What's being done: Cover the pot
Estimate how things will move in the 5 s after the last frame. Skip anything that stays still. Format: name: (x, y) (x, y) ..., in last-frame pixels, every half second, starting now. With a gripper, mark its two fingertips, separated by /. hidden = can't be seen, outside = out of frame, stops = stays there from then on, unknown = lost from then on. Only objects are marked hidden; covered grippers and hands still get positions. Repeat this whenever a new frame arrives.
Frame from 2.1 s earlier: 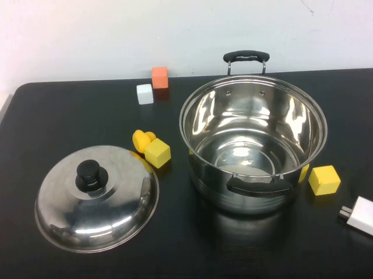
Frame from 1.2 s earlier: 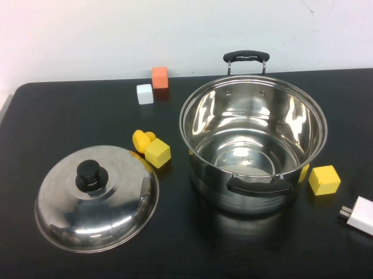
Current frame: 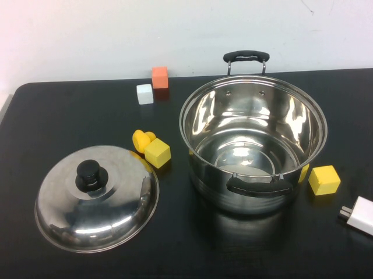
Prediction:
steel lid with black knob: (97, 199) (97, 199) (97, 199) (97, 199) (97, 199) (97, 199) (98, 199) (100, 199) (95, 179) (86, 145) (76, 111)
robot's left gripper: outside outside outside outside outside (58, 147)/(86, 152) (69, 157)/(95, 160) (71, 153)/(98, 159) (82, 163)/(108, 171) (84, 159)/(102, 164) (51, 100)/(73, 104)

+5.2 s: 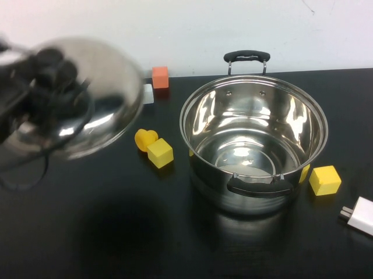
steel lid with black knob: (73, 98) (145, 99) (216, 101) (258, 103) (264, 101) (265, 111) (258, 115) (253, 115) (251, 116) (248, 116) (246, 116)
steel pot with black handles: (252, 138) (252, 138) (252, 138) (252, 138) (252, 138) (252, 138) (252, 138) (251, 137) (249, 135) (247, 134) (245, 133)
robot's left gripper: (55, 55)/(78, 58) (215, 34)/(236, 41) (271, 66)/(291, 74) (263, 68)/(282, 76) (265, 55)/(285, 66) (275, 82)/(293, 93) (264, 75)/(283, 85) (262, 78)/(282, 86) (255, 86)/(275, 94) (255, 85)/(274, 94) (252, 82)/(272, 91)

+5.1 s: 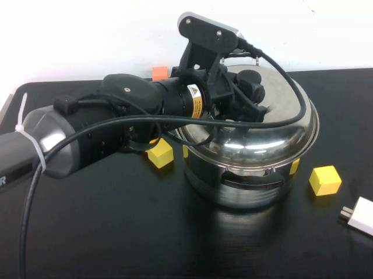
steel lid with black knob: (246, 116) (248, 117) (251, 120) stops
steel pot with black handles: (245, 133) (246, 134) (249, 137) stops
robot's left gripper: (252, 83)/(272, 91) (254, 84)/(274, 91) (258, 87)/(278, 95) (259, 90)/(279, 97) (257, 89)/(276, 97) (255, 88)/(279, 101) (240, 57)/(275, 74) outside outside outside (57, 172)/(57, 172)

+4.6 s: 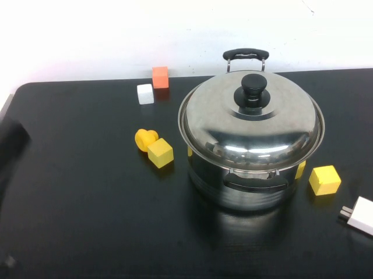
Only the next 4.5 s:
robot's left gripper: (22, 124)/(22, 124) (48, 165)/(48, 165) outside outside outside outside stops

